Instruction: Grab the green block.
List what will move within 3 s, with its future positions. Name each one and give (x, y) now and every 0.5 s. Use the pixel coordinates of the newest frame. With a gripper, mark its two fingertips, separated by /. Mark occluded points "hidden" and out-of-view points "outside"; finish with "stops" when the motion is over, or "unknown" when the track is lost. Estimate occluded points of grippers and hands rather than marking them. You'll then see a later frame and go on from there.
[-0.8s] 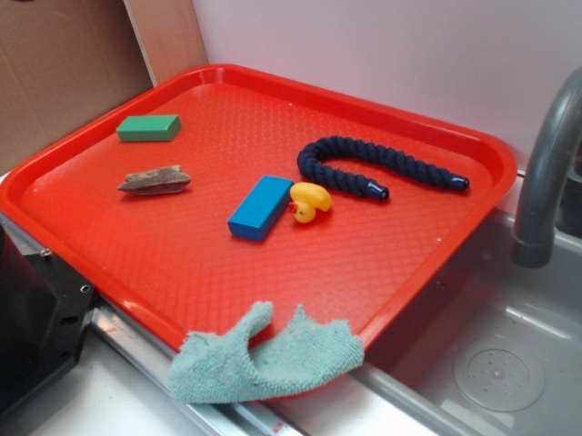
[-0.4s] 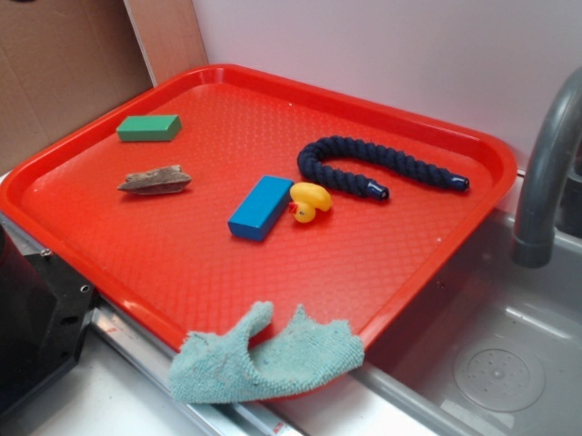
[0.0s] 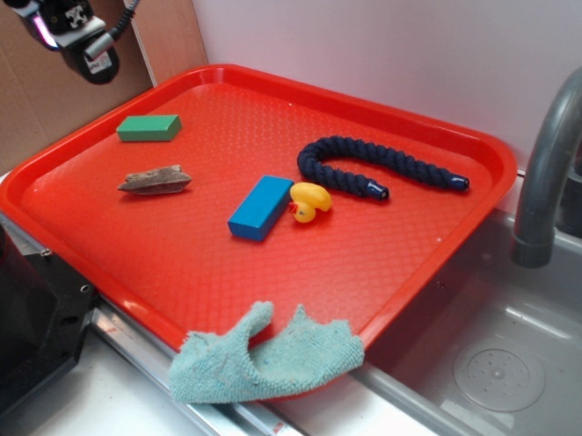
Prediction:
green block: (149, 128) (149, 128) (149, 128) (143, 115) (132, 94) (122, 73) (115, 60)
robot's right gripper: (53, 43)/(93, 67) (121, 61)/(128, 85) (150, 87)/(144, 117) (160, 106)/(149, 142) (165, 123)/(154, 153) (151, 102)/(144, 131) (130, 30)/(139, 65)

